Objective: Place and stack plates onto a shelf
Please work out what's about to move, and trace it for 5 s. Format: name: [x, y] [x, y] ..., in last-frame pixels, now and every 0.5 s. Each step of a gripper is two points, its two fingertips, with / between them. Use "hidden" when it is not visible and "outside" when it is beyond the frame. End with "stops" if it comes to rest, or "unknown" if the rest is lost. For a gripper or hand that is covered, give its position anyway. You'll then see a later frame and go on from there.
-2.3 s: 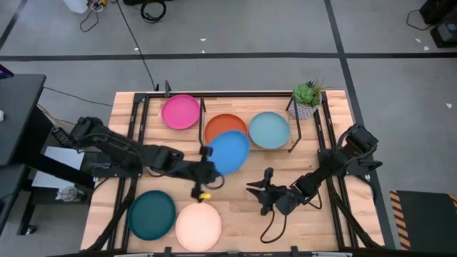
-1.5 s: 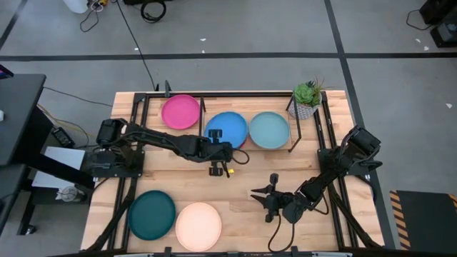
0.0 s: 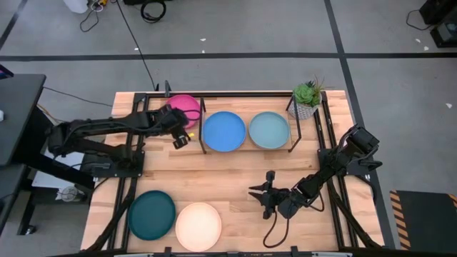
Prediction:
magenta plate: [181, 111] [181, 111] [180, 118] [180, 128] [179, 135] [179, 136] [176, 137] [176, 134] [177, 119] [188, 116] [207, 123]
robot's left gripper: [183, 123]/[185, 127] [179, 122]/[181, 125] [175, 122]/[178, 124] [173, 140]/[176, 142] [181, 153]/[183, 156] [182, 151]/[184, 156] [181, 152]/[182, 155] [182, 151]/[182, 151] [185, 137]/[185, 138] [199, 132]/[199, 132] [216, 135]/[216, 135]

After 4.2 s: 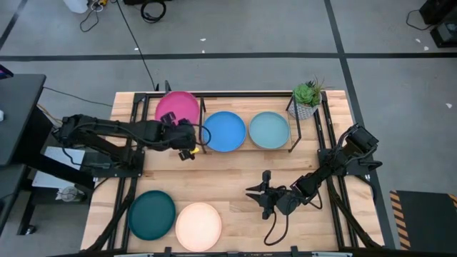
magenta plate: [177, 111] [196, 119] [214, 126] [228, 133] [226, 132] stops
dark teal plate: [151, 215] [151, 215] [151, 215] [151, 215] [151, 215] [151, 215] [151, 215] [151, 215] [153, 211] [156, 202] [159, 193]
robot's left gripper: [188, 133]/[188, 133] [203, 128]/[203, 129] [224, 143]/[224, 143] [225, 153]/[225, 153] [225, 149]/[225, 152] [225, 177]/[224, 184] [197, 206]/[196, 212] [174, 209]/[177, 214] [172, 209]/[176, 213] [170, 206]/[175, 210] [175, 208]/[176, 209]
robot's right gripper: [246, 194]/[246, 189] [245, 194]/[245, 190] [246, 194]/[246, 190] [246, 194]/[246, 190] [246, 194]/[246, 190] [246, 194]/[246, 190] [245, 193]/[245, 189] [238, 185]/[237, 181] [232, 179]/[231, 176] stops

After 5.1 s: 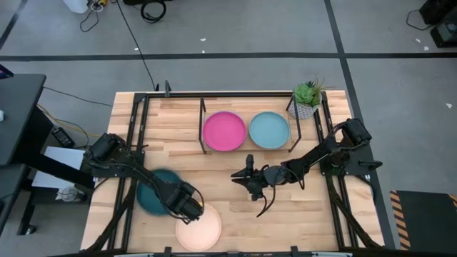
dark teal plate: [159, 191] [178, 189] [197, 184] [216, 172] [230, 154] [231, 137] [226, 127] stops
robot's left gripper: [177, 208]/[177, 208] [184, 209]/[184, 209] [193, 206]/[193, 206] [206, 193]/[206, 193] [220, 179]/[220, 179] [225, 152]/[225, 152] [222, 149]/[222, 150] [222, 149]/[222, 153] [214, 197]/[213, 201] [211, 204]/[210, 208] [211, 207]/[211, 207]
robot's right gripper: [231, 180]/[231, 177] [231, 180]/[231, 177] [233, 185]/[232, 181] [240, 194]/[240, 190] [246, 202]/[246, 197] [250, 205]/[249, 201] [250, 204]/[250, 199] [250, 203]/[250, 199] [249, 202]/[249, 197] [245, 193]/[245, 189] [243, 191]/[243, 188]

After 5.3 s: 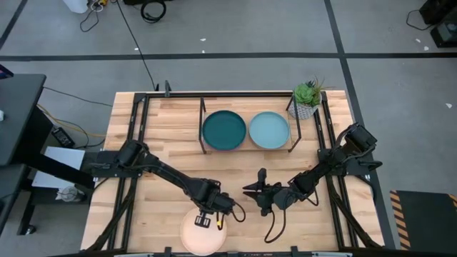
pale peach plate: [204, 231] [204, 226] [204, 221] [206, 215] [219, 201] [233, 197] [252, 162] [262, 134] [267, 124] [268, 126] [268, 129]
robot's left gripper: [211, 208]/[211, 209] [212, 207]/[212, 209] [209, 204]/[209, 204] [213, 191]/[213, 191] [220, 177]/[220, 178] [230, 176]/[230, 176] [247, 140]/[247, 141] [254, 110]/[254, 110] [260, 107]/[260, 107] [259, 105]/[259, 106] [256, 108]/[257, 110]
robot's right gripper: [243, 192]/[243, 188] [243, 192]/[243, 188] [243, 195]/[243, 191] [247, 204]/[246, 200] [251, 210]/[251, 206] [259, 207]/[259, 203] stops

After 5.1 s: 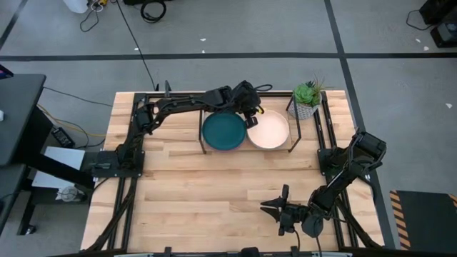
robot's left gripper: [256, 107]/[257, 111] [258, 115]/[258, 121] [249, 137]/[249, 144] [239, 144]/[238, 151] [227, 151]/[227, 157] [203, 150]/[205, 157] [191, 154]/[192, 160] [187, 155]/[188, 161] [182, 158]/[182, 164] stops
robot's right gripper: [260, 208]/[260, 204] [263, 204]/[264, 200] [263, 190]/[265, 187] [245, 196]/[245, 195] [241, 182]/[242, 181] [238, 178]/[238, 177] [238, 175]/[238, 173] [241, 172]/[241, 171] [259, 138]/[259, 138] [269, 131]/[269, 130] [283, 134]/[283, 133]

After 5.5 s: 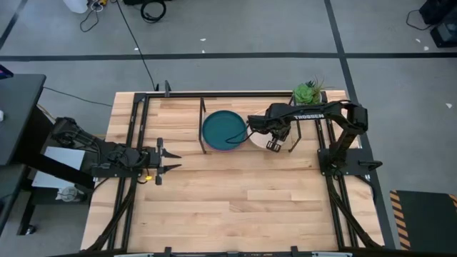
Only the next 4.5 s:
robot's right gripper: [283, 136]/[283, 135] [283, 138]/[283, 137] [270, 130]/[270, 130] [266, 148]/[266, 147] [277, 151]/[277, 150] [285, 162]/[285, 162] [293, 173]/[293, 173] [292, 175]/[292, 175] [287, 166]/[287, 166] [286, 162]/[286, 162]

